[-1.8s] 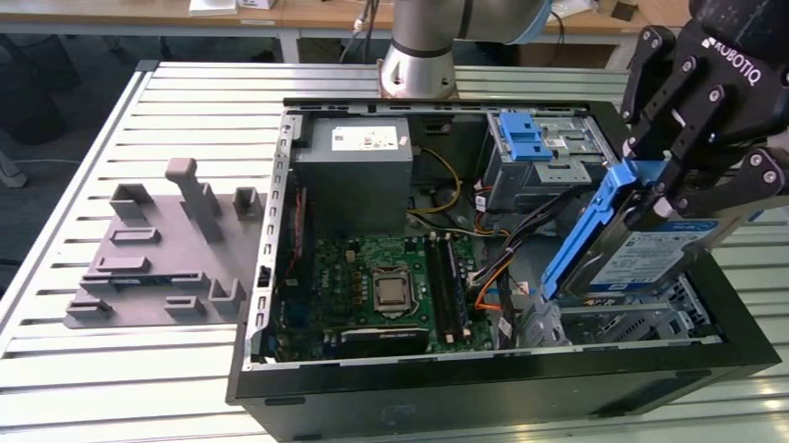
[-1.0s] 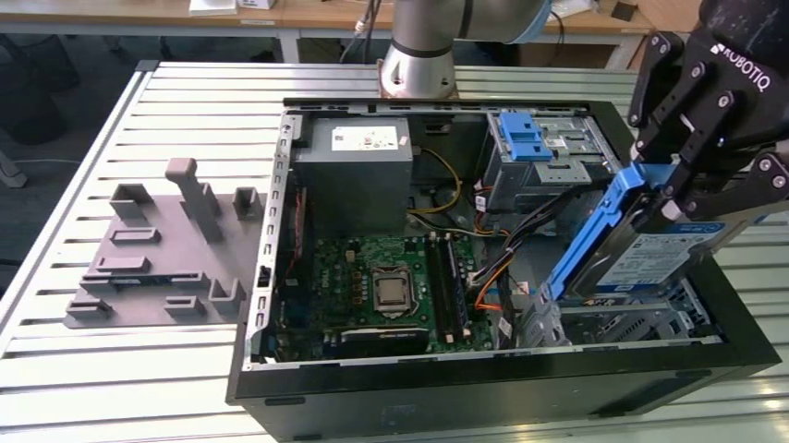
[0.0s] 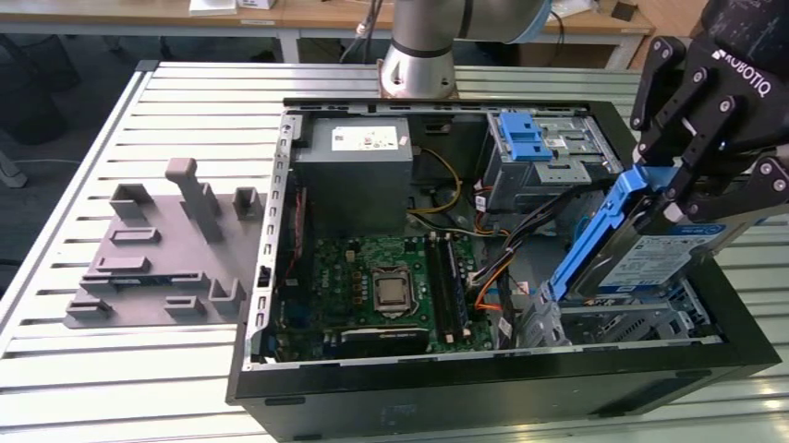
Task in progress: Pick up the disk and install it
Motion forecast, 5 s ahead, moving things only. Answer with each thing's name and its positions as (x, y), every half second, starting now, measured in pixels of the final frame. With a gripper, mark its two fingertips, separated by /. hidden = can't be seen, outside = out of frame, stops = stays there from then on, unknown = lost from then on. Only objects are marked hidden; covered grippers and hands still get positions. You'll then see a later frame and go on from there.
hard disk in blue caddy: (651, 240) (649, 242) (647, 245) (645, 247) (644, 250) (622, 275) (601, 300) (584, 320) stops
gripper: (633, 197)/(649, 226) (633, 198)/(649, 227) (631, 200)/(646, 229) (628, 204)/(643, 233) (625, 208)/(640, 237) (620, 209)/(639, 245) (615, 217)/(632, 252) (614, 229)/(624, 251) (615, 244)/(616, 246) (611, 249)/(612, 250) (609, 253)/(609, 253)

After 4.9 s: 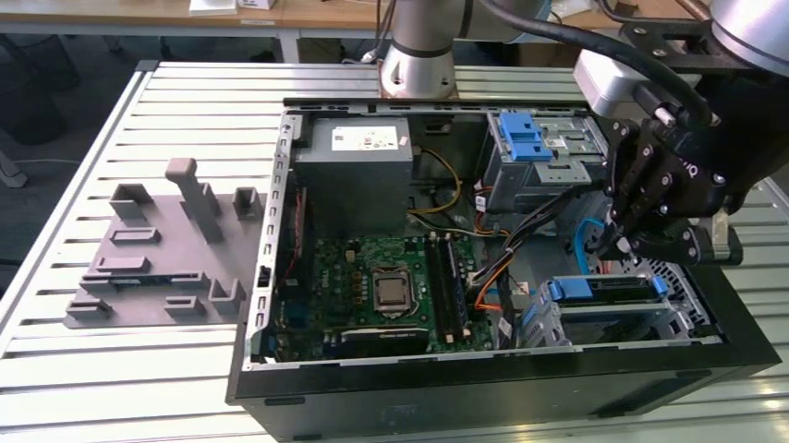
gripper: (609, 252)/(609, 253) (607, 254)/(608, 255) (608, 255)/(608, 256) (616, 254)/(616, 255) (621, 254)/(621, 254) (622, 253)/(623, 254) stops

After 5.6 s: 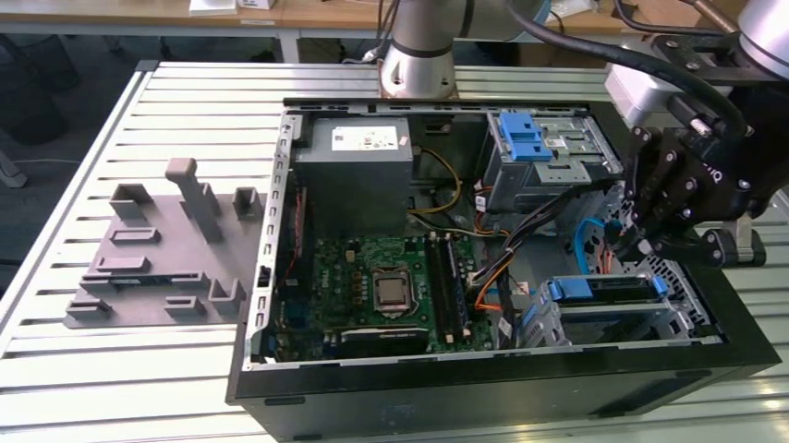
gripper: (629, 254)/(629, 254) (630, 253)/(630, 254) (632, 252)/(632, 253) (638, 249)/(638, 250) (642, 247)/(642, 248) (644, 246)/(644, 247) (646, 246)/(647, 246) (649, 245)/(649, 246) stops

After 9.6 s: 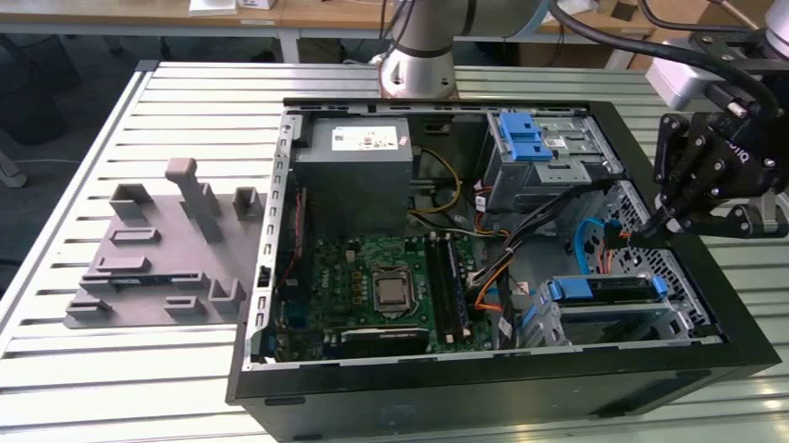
gripper: (657, 233)/(658, 234) (656, 233)/(656, 233) (654, 233)/(654, 234) (649, 228)/(655, 240) (643, 227)/(650, 244) (633, 224)/(638, 241) (634, 220)/(640, 236) (637, 224)/(643, 240) (641, 228)/(648, 244) (643, 234)/(646, 239) (643, 236)/(646, 241)

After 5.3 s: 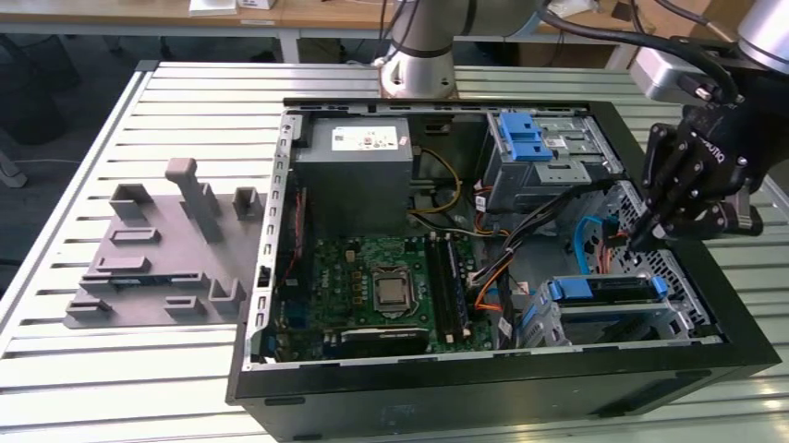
black power cable connector: (640, 244) (639, 245) (639, 247) (639, 249) (637, 249) (636, 249) (638, 255) (638, 261) (635, 266) stops
gripper: (643, 239)/(646, 244) (645, 243)/(648, 248) (643, 243)/(646, 249) (640, 246)/(643, 251) (639, 247)/(642, 253) (637, 245)/(639, 251) (639, 253)/(642, 259) (640, 261)/(643, 267) (636, 263)/(639, 269) stops

